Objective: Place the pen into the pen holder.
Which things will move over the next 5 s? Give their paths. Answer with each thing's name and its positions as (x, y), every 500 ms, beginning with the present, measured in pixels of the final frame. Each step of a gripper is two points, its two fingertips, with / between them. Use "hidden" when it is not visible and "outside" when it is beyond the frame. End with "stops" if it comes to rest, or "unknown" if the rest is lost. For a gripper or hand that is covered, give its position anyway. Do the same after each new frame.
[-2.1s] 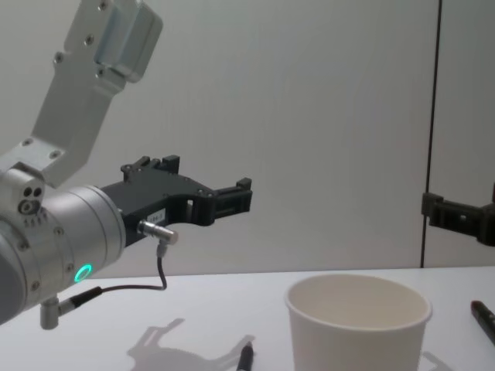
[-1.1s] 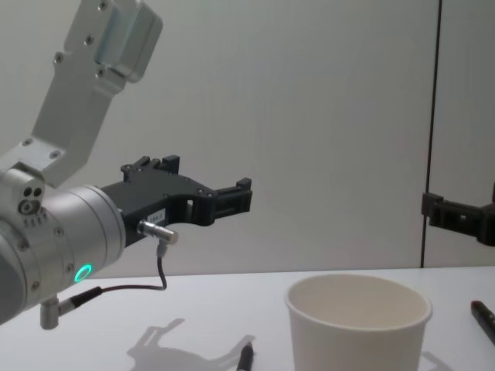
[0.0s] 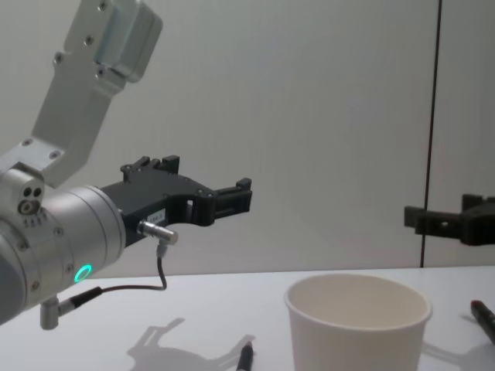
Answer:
right gripper: (411, 216)/(469, 203) (397, 203)/(445, 194) (391, 176)/(437, 172) (389, 170)/(432, 165) (408, 185)/(447, 179) (438, 202)/(474, 195) (446, 209)/(481, 201) (432, 222)/(470, 211) (425, 227)/(464, 216) (431, 246)/(470, 234) (437, 268)/(477, 255)

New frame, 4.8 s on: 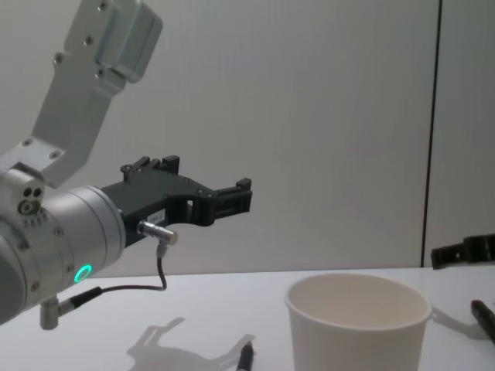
right gripper: (436, 259)/(476, 247) (439, 281)/(480, 268) (442, 291)/(483, 279) (443, 298)/(485, 285) (444, 305)/(486, 292) (443, 311)/(486, 298) (444, 313)/(486, 300) (454, 314)/(482, 303) (466, 312)/(478, 306) stops

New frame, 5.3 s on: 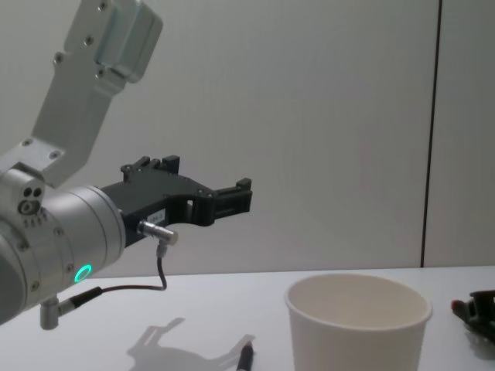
black marker with red ends: (481, 326) (470, 294) (451, 243) (435, 192) (423, 165) (405, 171) (387, 176) (367, 180) (335, 189) (306, 184) (307, 205)
right gripper: (466, 312)/(478, 306) (448, 273)/(459, 267) (424, 215)/(435, 208) (402, 157)/(415, 149) (391, 128)/(405, 121) (370, 133)/(386, 126) (349, 136)/(366, 129) (326, 138)/(344, 130) (289, 141)/(306, 134) (259, 133)/(276, 127) (262, 156)/(282, 147)

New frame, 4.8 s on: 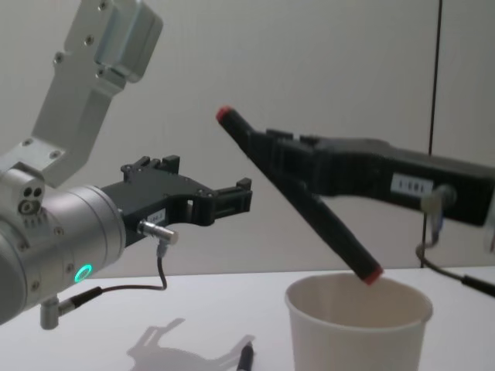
black marker with red ends: (299, 195) (320, 221) (334, 234) (322, 272) (316, 295) (316, 304) (316, 308) stops
right gripper: (253, 145)/(272, 138) (276, 173)/(297, 161) (292, 186)/(313, 173) (293, 188)/(322, 175) (295, 176)/(340, 160) (300, 154)/(366, 134) (369, 79)/(443, 67) (454, 27)/(493, 20) (482, 32)/(493, 26) outside outside

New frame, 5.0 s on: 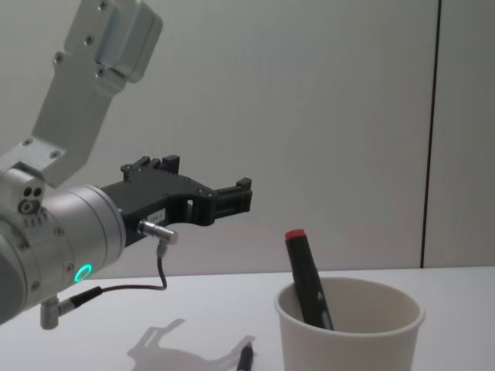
left gripper: (172, 162)/(245, 185) (175, 193)/(248, 214) (140, 229)/(217, 250) (139, 243)/(218, 263) (143, 262)/(224, 282) (154, 288)/(236, 310) (164, 314)/(249, 338) (176, 332)/(261, 359) (189, 343)/(273, 369) (196, 355)/(280, 369) (184, 360)/(268, 369)

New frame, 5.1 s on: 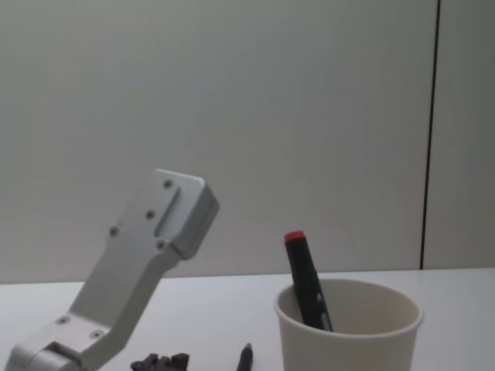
black ballpoint pen: (245, 363) (245, 363) (245, 363) (244, 363) (239, 365) (237, 366) (236, 366) (218, 342) (187, 273) (176, 190) (169, 140)
left gripper: (182, 361)/(265, 369) (175, 363)/(259, 369) (180, 364)/(258, 369) (194, 366)/(246, 369) (206, 369)/(232, 369) (211, 369)/(226, 369) (210, 369)/(225, 369) (197, 342)/(213, 345) (175, 265)/(194, 272) (163, 180)/(183, 187) (156, 130)/(176, 137)

